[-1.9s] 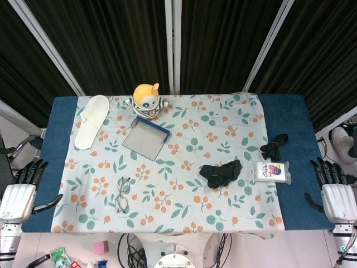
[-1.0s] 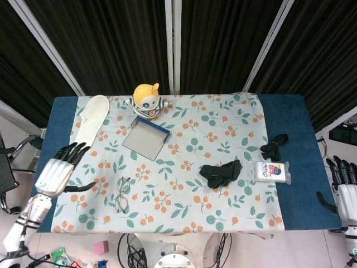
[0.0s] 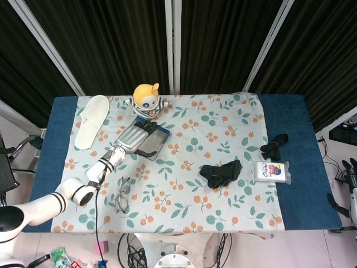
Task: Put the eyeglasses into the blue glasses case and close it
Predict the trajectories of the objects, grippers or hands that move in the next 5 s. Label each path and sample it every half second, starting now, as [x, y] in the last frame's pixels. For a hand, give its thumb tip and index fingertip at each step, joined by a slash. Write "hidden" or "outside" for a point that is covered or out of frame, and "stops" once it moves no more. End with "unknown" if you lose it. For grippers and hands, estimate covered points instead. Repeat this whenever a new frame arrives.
blue glasses case with grey lining: [146, 138] [146, 138] [145, 138] [140, 142] [134, 150] [131, 155] stops
left robot hand: [156, 152]/[160, 126] [156, 147]/[161, 125] [154, 146]/[160, 125] [150, 146]/[156, 125] [143, 147]/[152, 125] [133, 144]/[139, 125] [128, 141]/[127, 125] [130, 141]/[126, 125] [134, 145]/[129, 124] [125, 173]/[120, 149] [132, 190]/[130, 163]
right robot hand: [329, 194]/[343, 161] [333, 194]/[349, 162] [336, 195]/[351, 163] [333, 196]/[348, 163] [331, 196]/[345, 164] [331, 197]/[345, 164] [331, 197]/[345, 165] [330, 197]/[343, 165] [332, 194]/[347, 161] [333, 187]/[349, 155] [338, 186]/[354, 155]

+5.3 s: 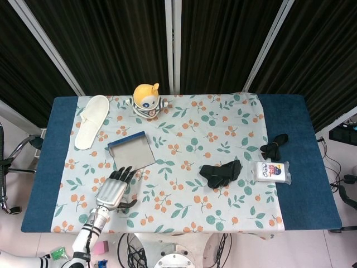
thin-framed eyeglasses: [123, 195] [122, 195] [115, 190] [115, 190] [115, 190] [115, 190] [114, 188] [116, 183] [121, 172] [126, 161] [130, 152]
left robot hand: [137, 200]/[136, 171] [129, 207]/[131, 177] [107, 201]/[112, 173] [107, 199]/[110, 170] [113, 193]/[114, 180] [115, 190]/[115, 183] [114, 188]/[113, 185] [114, 184]/[113, 181] [120, 171]/[120, 168] [126, 161]/[126, 157] [127, 154]/[128, 150]
right robot hand: [340, 186]/[356, 155] [339, 187]/[356, 155] [337, 186]/[355, 155] [336, 186]/[354, 155] [336, 187]/[354, 156] [336, 187]/[354, 156] [336, 188]/[353, 156] [336, 188]/[353, 156] [339, 188]/[355, 157] [345, 189]/[356, 158] [349, 189]/[356, 159]

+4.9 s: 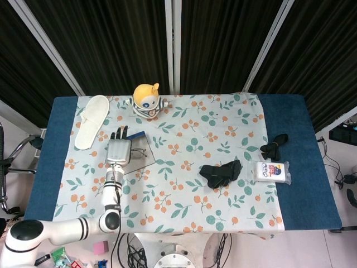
thin-framed eyeglasses: [131, 154] [129, 148] [129, 146] [129, 146] [129, 146] [129, 145] stops
left robot hand: [128, 156]/[129, 151] [126, 151]/[127, 147] [126, 150]/[127, 145] [128, 151]/[130, 145] [132, 153]/[135, 145] [134, 153]/[137, 145] [130, 151]/[136, 143] [129, 157]/[136, 145] [133, 173]/[136, 154] [137, 172]/[135, 155] [131, 165]/[130, 152]

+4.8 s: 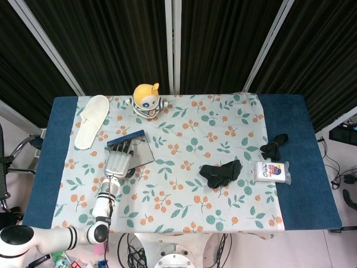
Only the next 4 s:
blue glasses case with grey lining: [131, 151] [129, 146] [129, 151] [130, 156] [120, 169] [109, 178] [109, 178] [104, 180] [104, 180]
thin-framed eyeglasses: [129, 143] [132, 141] [132, 147] [132, 153] [123, 167] hidden hidden hidden hidden
left robot hand: [134, 169]/[132, 153] [125, 160]/[127, 150] [126, 160]/[128, 151] [125, 161]/[127, 153] [110, 169]/[113, 163] [110, 169]/[113, 159] [115, 166]/[117, 156] [108, 171]/[110, 138] [73, 184]/[67, 150]
right robot hand: [344, 190]/[356, 159] [343, 189]/[356, 159] [343, 189]/[356, 159] [343, 189]/[356, 159] [342, 189]/[356, 159] [341, 190]/[356, 159] [341, 190]/[356, 159] [340, 188]/[356, 156] [329, 189]/[341, 157]

